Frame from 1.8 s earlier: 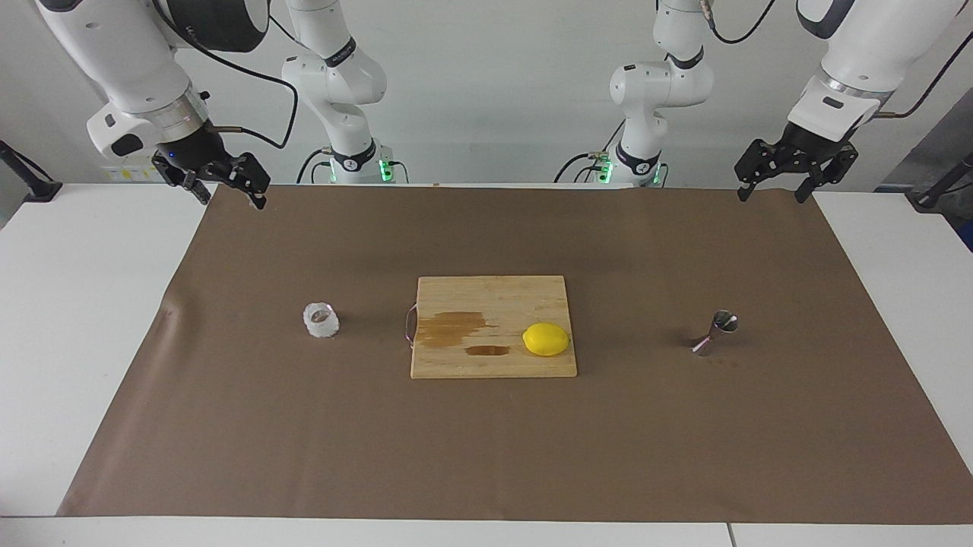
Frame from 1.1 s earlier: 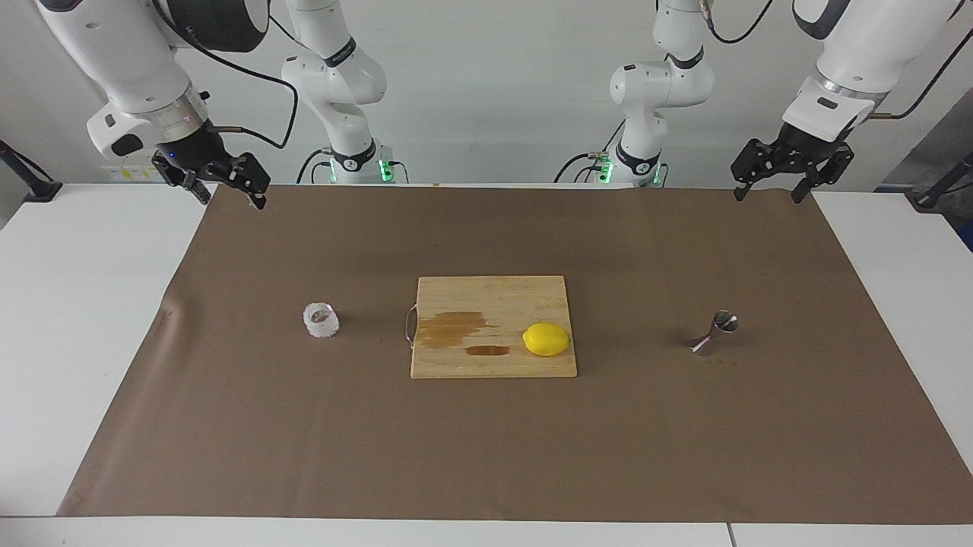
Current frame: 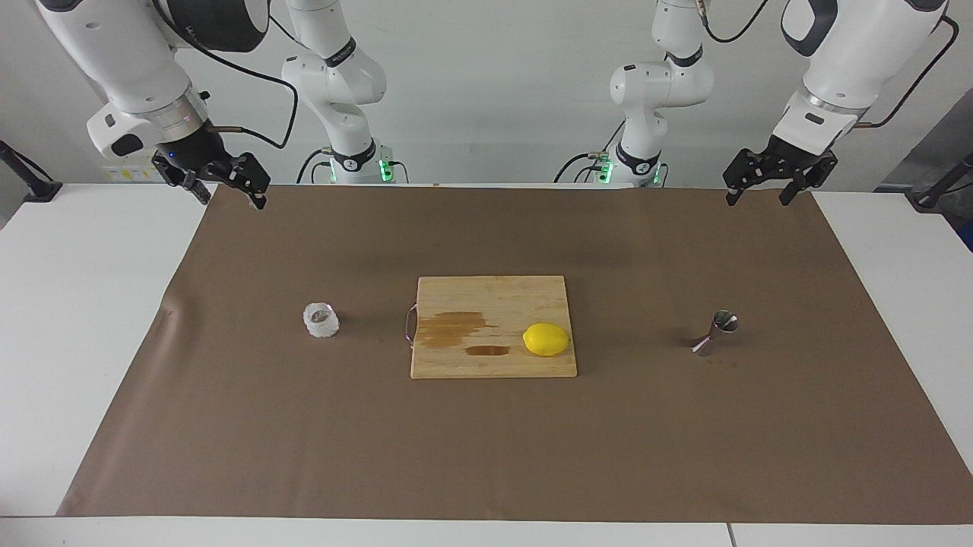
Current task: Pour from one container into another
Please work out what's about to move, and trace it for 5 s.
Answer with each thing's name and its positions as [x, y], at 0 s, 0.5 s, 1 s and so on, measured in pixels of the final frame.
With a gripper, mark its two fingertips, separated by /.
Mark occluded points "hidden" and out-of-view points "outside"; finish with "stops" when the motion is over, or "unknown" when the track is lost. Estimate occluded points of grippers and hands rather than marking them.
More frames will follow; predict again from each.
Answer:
robot's left gripper: [734, 201]/[783, 200] [735, 242]/[773, 232] [747, 285]/[759, 260] [761, 308]/[749, 274] [759, 329]/[737, 291] [759, 343]/[732, 305] [755, 347]/[726, 309] [745, 346]/[717, 309] [743, 345]/[717, 308] [742, 345]/[716, 311] [736, 343]/[716, 316]

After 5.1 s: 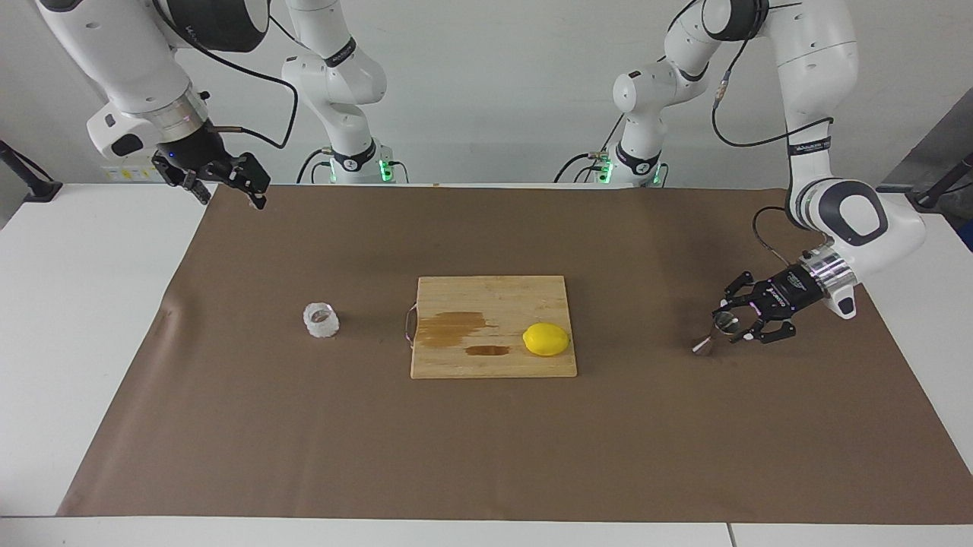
metal jigger: [716, 333] [716, 334] [721, 331] [680, 324] [606, 323] [536, 321] [490, 316] [472, 310] [467, 307] stops
robot's left gripper: [734, 342]/[716, 318] [733, 340]/[718, 320] [738, 338]/[723, 317] [695, 331]/[681, 309] [617, 330]/[607, 307] [540, 327]/[528, 305] [508, 325]/[491, 305] [477, 318]/[463, 300] [474, 315]/[460, 297] stops

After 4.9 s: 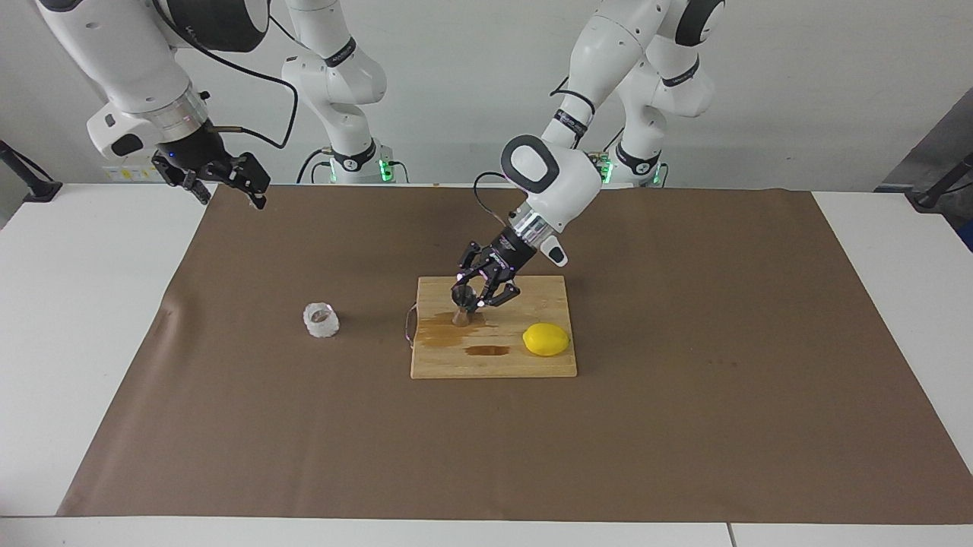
robot's left gripper: [469, 313]/[455, 296] [479, 317]/[454, 286] [475, 315]/[449, 283] [462, 302]/[437, 270] [475, 295]/[449, 266] [515, 315]/[496, 282] [548, 306]/[544, 276] [612, 283]/[614, 257] [645, 271]/[657, 251] [661, 269]/[689, 254] [700, 259]/[740, 253]

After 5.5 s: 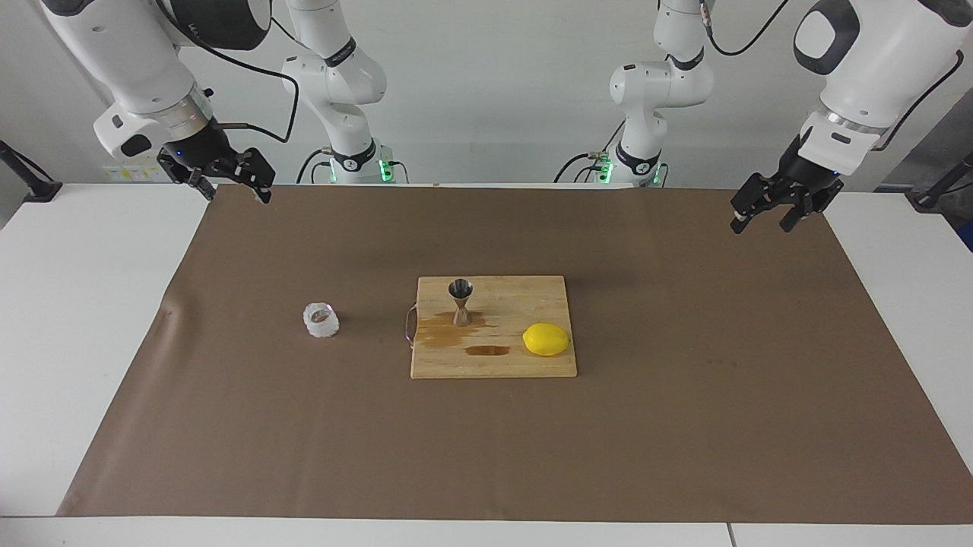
small clear glass cup: [321, 319] [321, 319] [321, 319] [321, 319] [321, 319] [321, 319] [333, 318] [363, 312] [399, 303] [415, 296] [428, 291]
robot's left gripper: [739, 229]/[785, 227] [748, 198]/[799, 198] [747, 184]/[799, 184] stops
robot's right gripper: [214, 196]/[266, 198] [221, 229]/[269, 201] [266, 284]/[288, 247] [291, 318]/[304, 280] [308, 334]/[321, 297] [318, 342]/[330, 305] [326, 337]/[333, 318] [354, 333]/[360, 313] [398, 321]/[404, 300] [418, 313]/[423, 293] [424, 310]/[427, 290]

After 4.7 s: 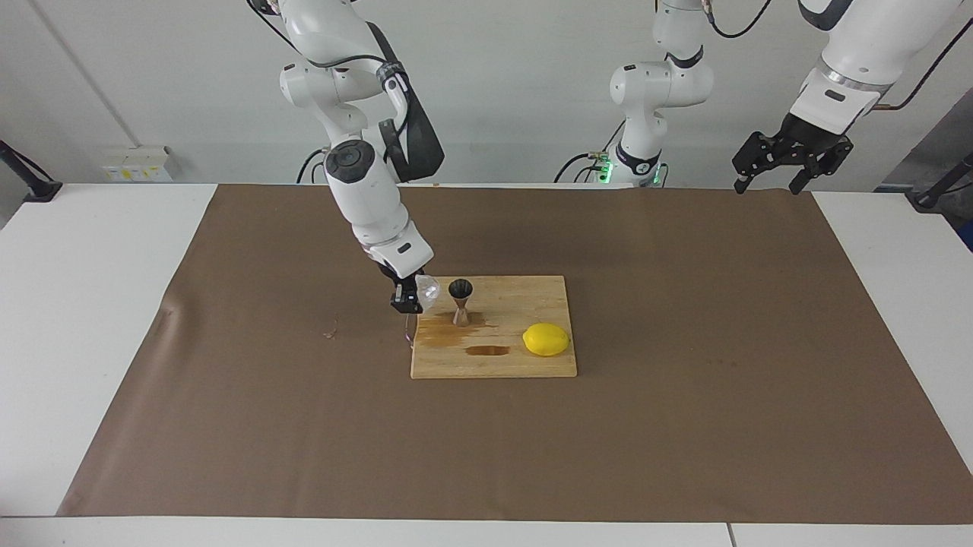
small clear glass cup: [423, 293] [433, 289] [435, 287] [433, 287] [434, 287] [435, 286] [436, 284] [437, 284] [440, 285] [433, 290] [407, 299]
robot's right gripper: [418, 312]/[422, 291] [428, 309]/[430, 289] [434, 307]/[435, 288] [433, 308]/[432, 289] [430, 309]/[428, 290] [432, 307]/[431, 289] [434, 302]/[432, 284] [434, 303]/[433, 285] [438, 304]/[440, 287] [431, 309]/[434, 290] [404, 320]/[408, 300]

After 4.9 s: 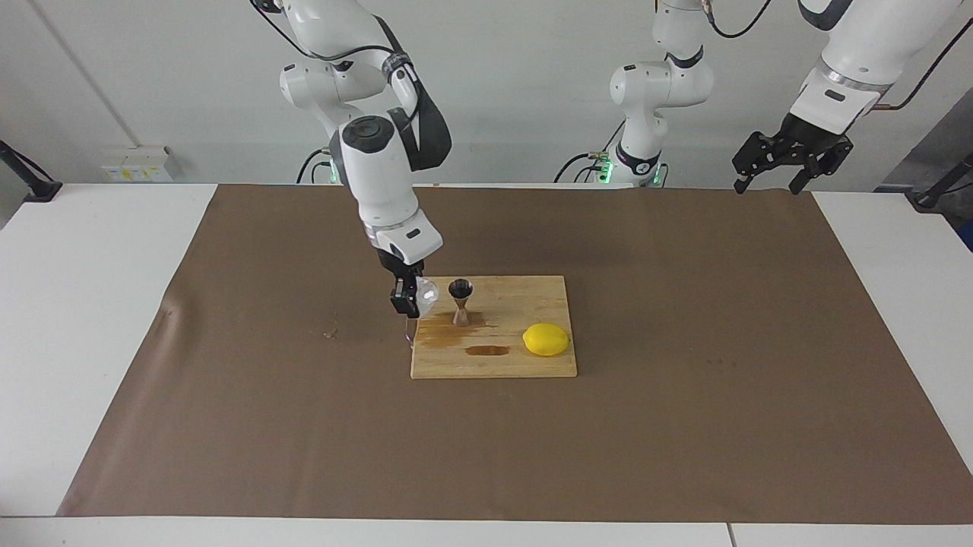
small clear glass cup: [421, 296] [368, 308] [334, 316] [330, 318] stops
robot's right gripper: [414, 317]/[418, 297] [370, 329]/[376, 308] [329, 334]/[338, 315] [333, 335]/[342, 316] [330, 339]/[338, 319] [324, 345]/[340, 311] [338, 321]/[358, 284] [320, 301]/[352, 267] [275, 261]/[322, 239] [224, 235]/[276, 231] [204, 207]/[256, 206]

